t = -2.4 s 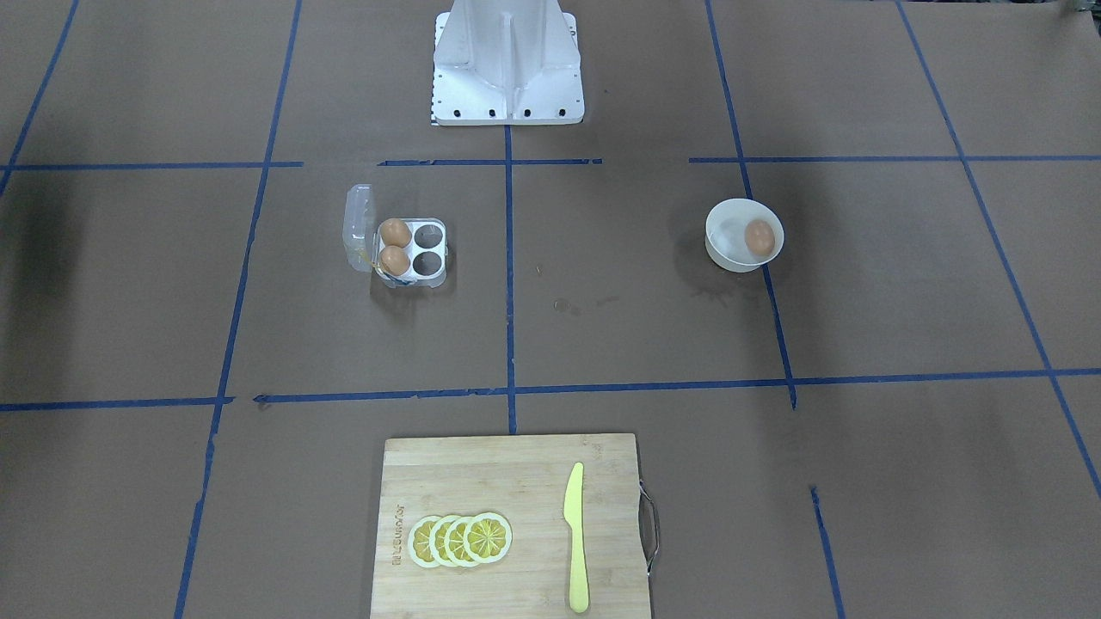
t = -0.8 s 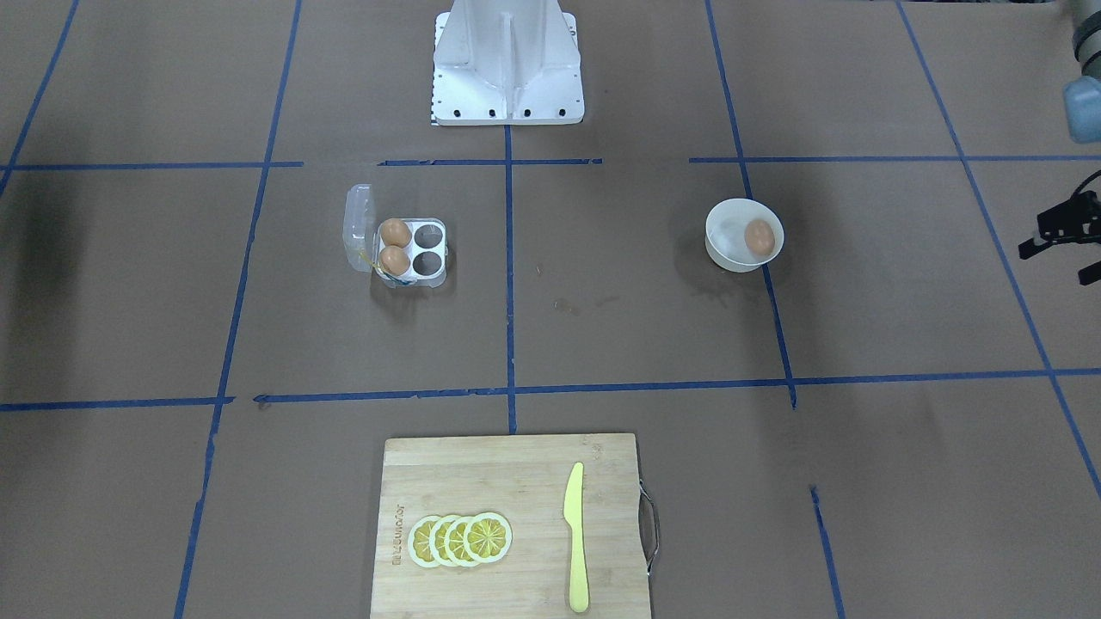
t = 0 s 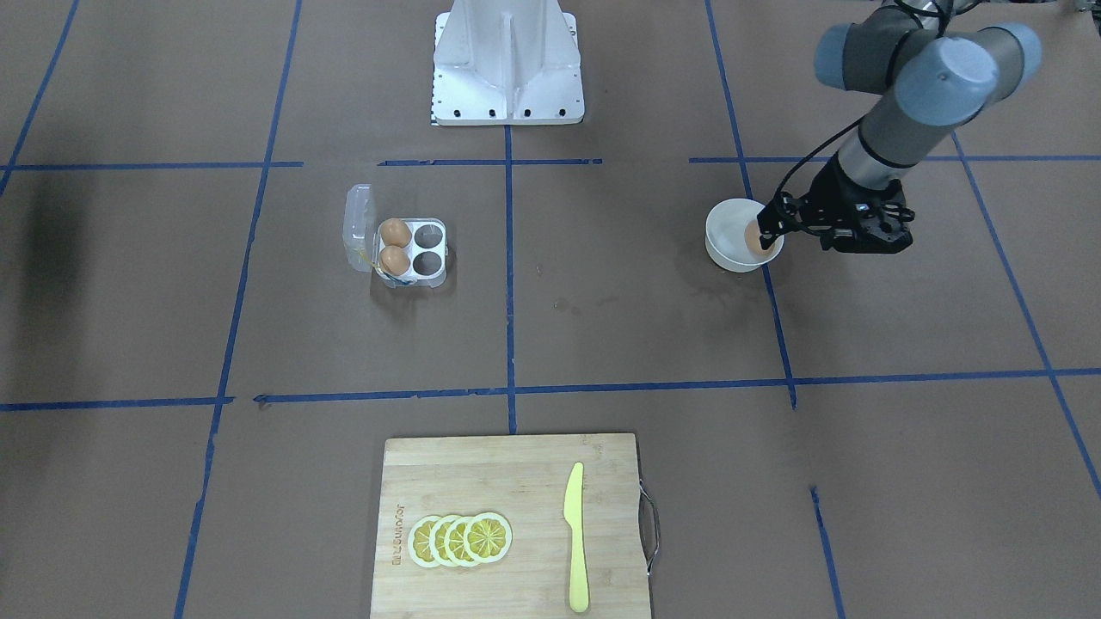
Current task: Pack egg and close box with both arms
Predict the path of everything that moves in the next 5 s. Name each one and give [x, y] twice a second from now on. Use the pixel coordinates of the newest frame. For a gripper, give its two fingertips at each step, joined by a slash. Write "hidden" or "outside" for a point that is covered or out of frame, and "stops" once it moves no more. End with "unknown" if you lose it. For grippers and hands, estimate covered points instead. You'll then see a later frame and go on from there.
brown egg: [759, 236] [759, 236] [759, 236] [759, 236] [759, 236] [759, 236] [754, 233] [743, 227] [732, 221] [664, 220] [555, 224]
robot's left gripper: [822, 248]/[766, 247] [780, 234]/[725, 241] [773, 234]/[724, 242] [772, 236]/[728, 243] [772, 236]/[729, 243] [774, 235]/[731, 243] [774, 237]/[734, 244] [766, 237]/[739, 242] [758, 217]/[730, 223] [673, 216]/[642, 217] [535, 223]/[505, 217]

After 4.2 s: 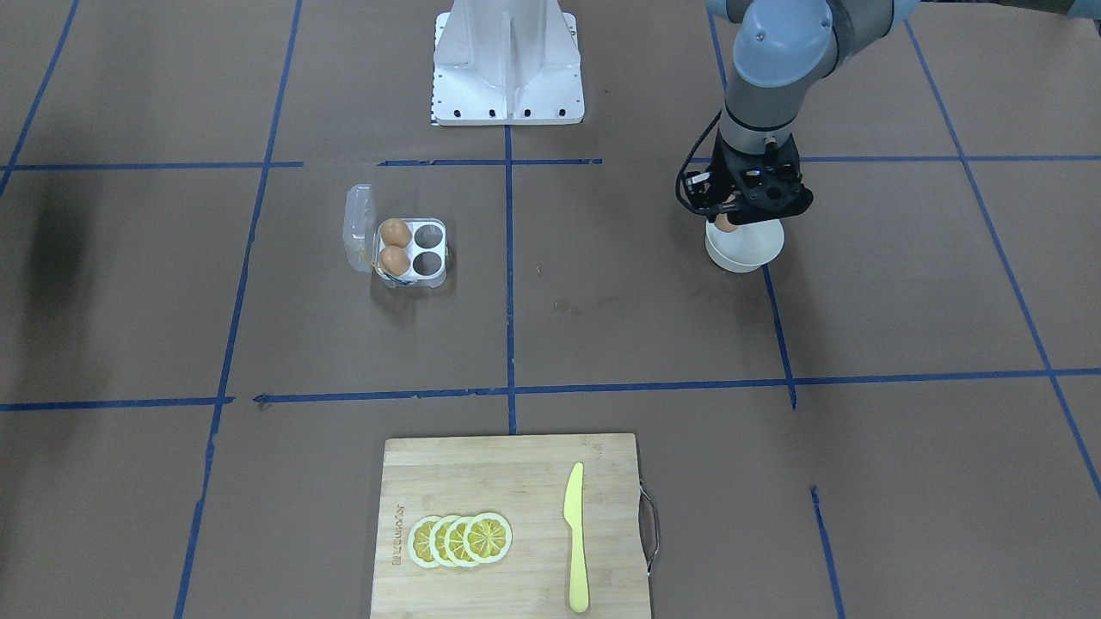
brown egg: [728, 218] [619, 222] [511, 225] [445, 228] [429, 229] [420, 224] [422, 227] stops
robot's left gripper: [739, 214]/[709, 219] [610, 220]/[579, 218] [499, 227]/[469, 219] [455, 237]/[426, 228] [445, 230]/[417, 221] [435, 226]/[407, 216] [431, 227]/[403, 217] [449, 234]/[394, 214] [456, 242]/[399, 222] [553, 269]/[496, 247] [664, 296]/[604, 272]
robot's right gripper: outside outside outside outside outside outside outside outside outside [106, 301]/[45, 318] [271, 276]/[247, 282]

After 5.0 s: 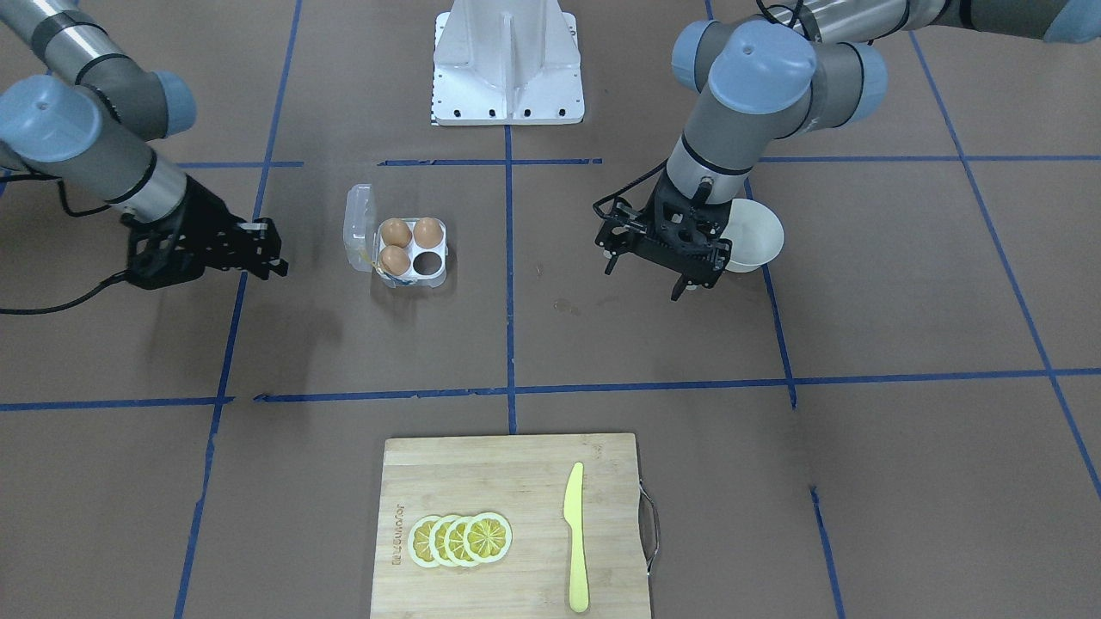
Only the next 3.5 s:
robot's left gripper: [670, 297]/[610, 273] [697, 307]/[635, 282] [751, 323]/[686, 297] [908, 334]/[834, 307] outside/[1055, 304] outside outside outside
robot's right gripper: [284, 273]/[263, 278] [421, 239]/[421, 239] [445, 214]/[445, 214] [328, 240]/[294, 242] [60, 294]/outside outside outside outside

